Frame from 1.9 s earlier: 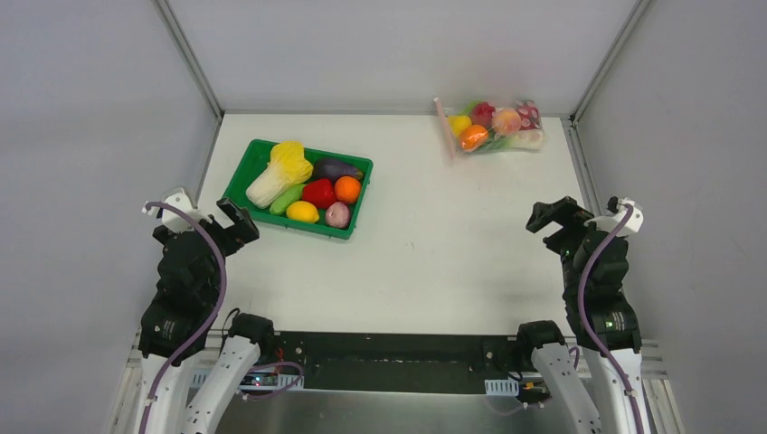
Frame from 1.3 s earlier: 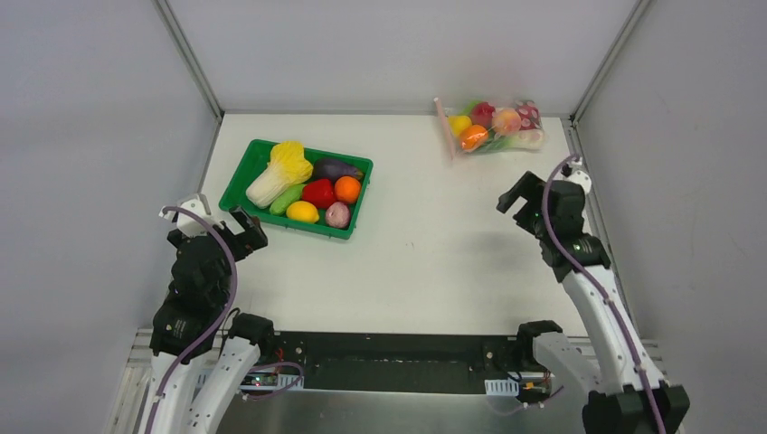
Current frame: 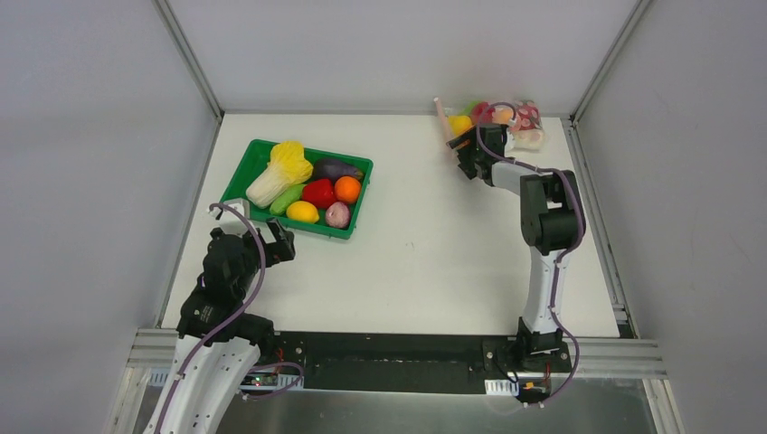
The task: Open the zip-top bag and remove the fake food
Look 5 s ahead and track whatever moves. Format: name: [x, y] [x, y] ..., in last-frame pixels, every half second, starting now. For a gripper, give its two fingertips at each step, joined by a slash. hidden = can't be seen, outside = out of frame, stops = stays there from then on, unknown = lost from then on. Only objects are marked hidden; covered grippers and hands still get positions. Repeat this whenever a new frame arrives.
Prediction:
clear zip-top bag of fake food: [489, 126] [489, 126] [482, 157] [475, 198] [472, 224] [472, 229] [472, 220] [471, 212] stops
robot's left gripper: [255, 238]/[291, 232] [260, 235]/[295, 231] [272, 237]/[306, 236] [312, 242]/[340, 240] [355, 240]/[384, 241] [380, 224]/[409, 225] [403, 233]/[424, 234] [415, 246]/[432, 246] [410, 244]/[425, 242] [411, 249]/[424, 244] [425, 243]/[426, 243]
robot's right gripper: [450, 143]/[461, 162] [456, 159]/[456, 159] [453, 177]/[453, 177] [452, 230]/[452, 230] [469, 277]/[472, 280] [481, 254]/[499, 277] [476, 230]/[497, 250] [480, 203]/[505, 218] [488, 211]/[507, 232] [468, 238]/[481, 259] [457, 242]/[469, 263]

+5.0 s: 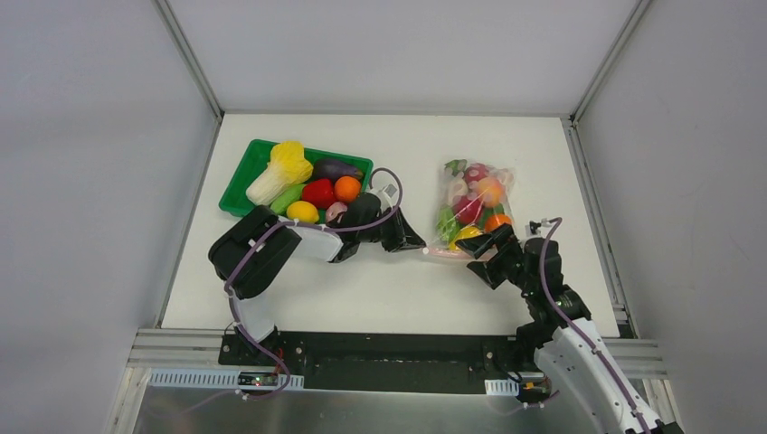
clear zip-top bag of fake food: [475, 212] [479, 212] [479, 212] [479, 212] [479, 214] [469, 212] [466, 213] [467, 215] [465, 214] [464, 214] [458, 212]
robot's left gripper: [425, 244]/[426, 243] [434, 242]/[435, 242] [438, 245]/[438, 245] [439, 244]/[439, 243] [438, 244]/[438, 244] [412, 226]/[412, 226] [387, 213]/[387, 213] [396, 215]/[408, 208] [400, 243]/[419, 237] [410, 240]/[411, 239] [395, 226]/[396, 225]
robot's right gripper: [457, 242]/[468, 263] [451, 243]/[459, 263] [440, 246]/[443, 257] [439, 246]/[441, 250] [449, 249]/[449, 251] [462, 246]/[463, 248] [481, 249]/[482, 250] [484, 252]/[485, 254] [473, 248]/[474, 250] [470, 249]/[471, 251] [479, 253]/[480, 254]

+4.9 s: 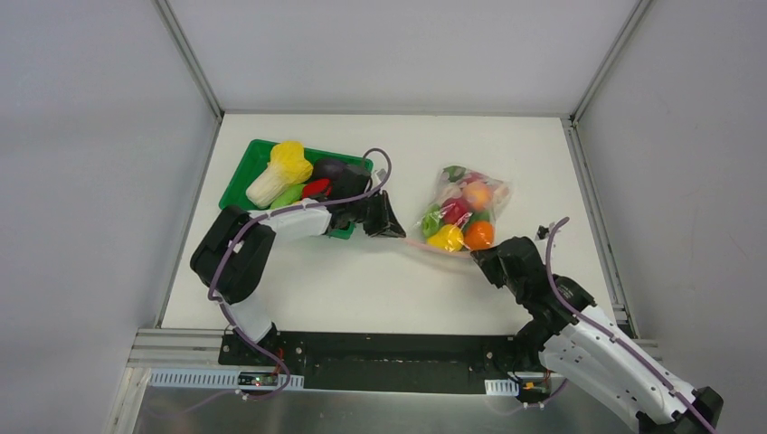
clear zip-top bag of fake food: [461, 213] [449, 211] [440, 215] [437, 216] [437, 216] [437, 216] [438, 215] stops
robot's left gripper: [404, 232]/[404, 232] [385, 213]/[385, 213] [365, 220]/[379, 218] [324, 210]/[355, 211] [252, 227]/[292, 227] [248, 225]/[288, 224] [249, 225]/[289, 224] [250, 224]/[290, 224] [252, 224]/[291, 224] [258, 225]/[297, 227] [263, 226]/[301, 229]
robot's right gripper: [475, 253]/[476, 254] [483, 251]/[488, 259] [462, 233]/[491, 247] [421, 232]/[455, 226] [400, 248]/[423, 227] [402, 250]/[420, 229] [405, 250]/[419, 232] [406, 251]/[418, 235] [417, 238]/[421, 235] [419, 226]/[422, 225] [401, 237]/[412, 229]

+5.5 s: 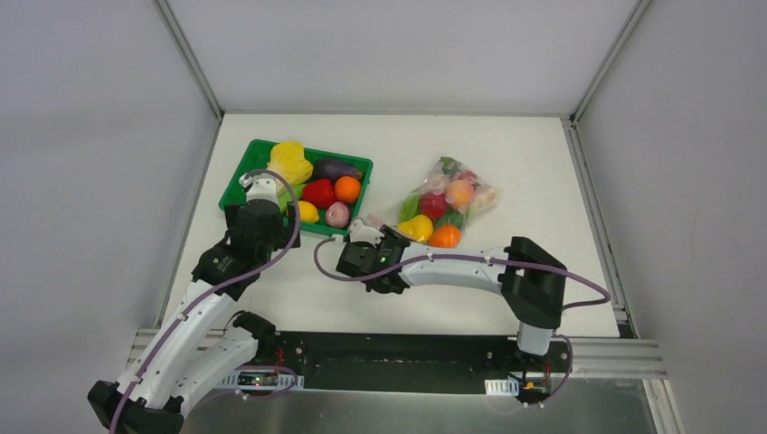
robot's left gripper: [249, 226]/[289, 226] [246, 227]/[286, 226] [253, 227]/[292, 227] [290, 231]/[325, 233] [350, 237]/[378, 233] [346, 233]/[374, 226] [328, 242]/[357, 234] [329, 242]/[358, 235] [355, 227]/[382, 222] [378, 216]/[398, 208] [385, 208]/[398, 202]
robot's right gripper: [407, 252]/[415, 241] [415, 251]/[418, 245] [422, 235]/[422, 235] [430, 225]/[430, 225] [421, 221]/[431, 220] [400, 218]/[428, 206] [415, 220]/[430, 209] [420, 207]/[420, 207] [424, 192]/[424, 192] [417, 207]/[417, 207] [418, 201]/[418, 201]

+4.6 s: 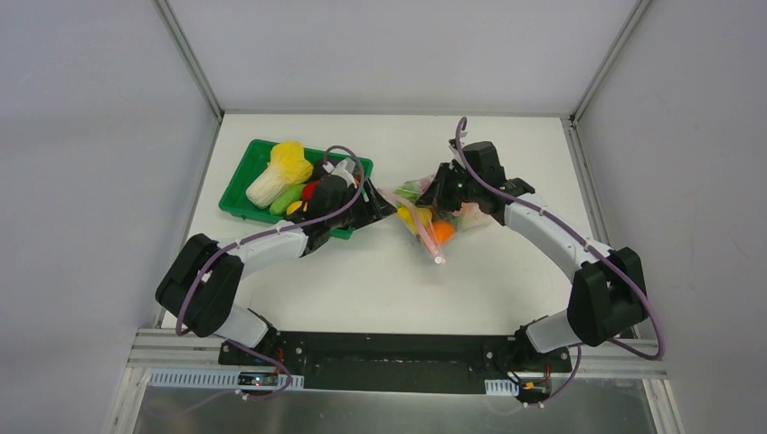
clear zip-top bag of fake food: [441, 212] [440, 212] [446, 210] [459, 206] [456, 210] [455, 213] [455, 215] [450, 216] [437, 220] [428, 218] [427, 217]
robot's left gripper: [381, 215]/[395, 209] [385, 209]/[398, 203] [396, 203]/[396, 203] [391, 209]/[391, 209] [394, 194]/[407, 192] [413, 187]/[417, 187] [415, 189]/[415, 189] [406, 198]/[406, 198] [381, 200]/[395, 198] [352, 225]/[380, 222] [362, 262]/[386, 253]
robot's right gripper: [418, 202]/[418, 202] [417, 200]/[417, 200] [421, 200]/[421, 200] [448, 187]/[448, 187] [444, 191]/[444, 191] [441, 193]/[441, 193] [442, 192]/[442, 192] [458, 189]/[458, 189] [466, 190]/[473, 195] [445, 234]/[458, 249] [438, 210]/[449, 227]

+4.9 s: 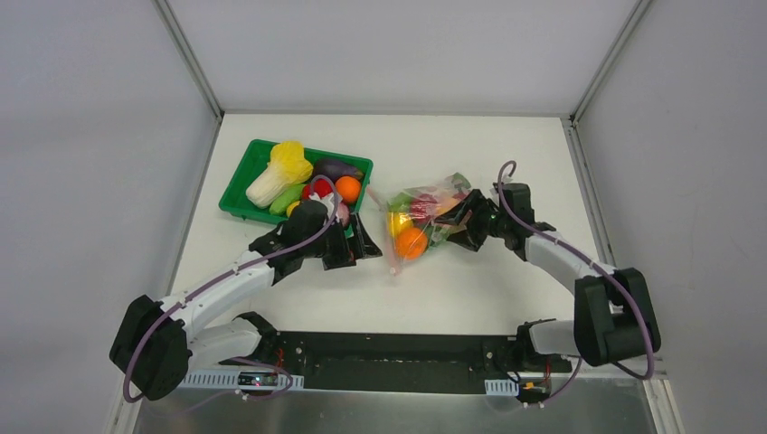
clear zip-top bag of fake food: [427, 218] [426, 213] [428, 210] [433, 209] [436, 209] [437, 208] [437, 207] [435, 205] [433, 201] [439, 202] [441, 203]
robot's left gripper: [357, 260]/[381, 252] [388, 264]/[409, 254] [412, 259]/[415, 257] [423, 256]/[425, 254] [429, 260]/[431, 259] [435, 256]/[437, 255] [437, 256]/[438, 255] [426, 251]/[427, 250] [406, 234]/[407, 233] [423, 241]/[424, 239] [428, 242]/[429, 241]
robot's right gripper: [437, 219]/[448, 235] [448, 195]/[458, 212] [451, 222]/[458, 239] [451, 243]/[455, 257] [450, 256]/[450, 265] [443, 258]/[443, 264] [442, 259]/[442, 261] [443, 259]/[443, 259] [445, 257]/[445, 258] [433, 246]/[435, 254] [428, 247]/[429, 251]

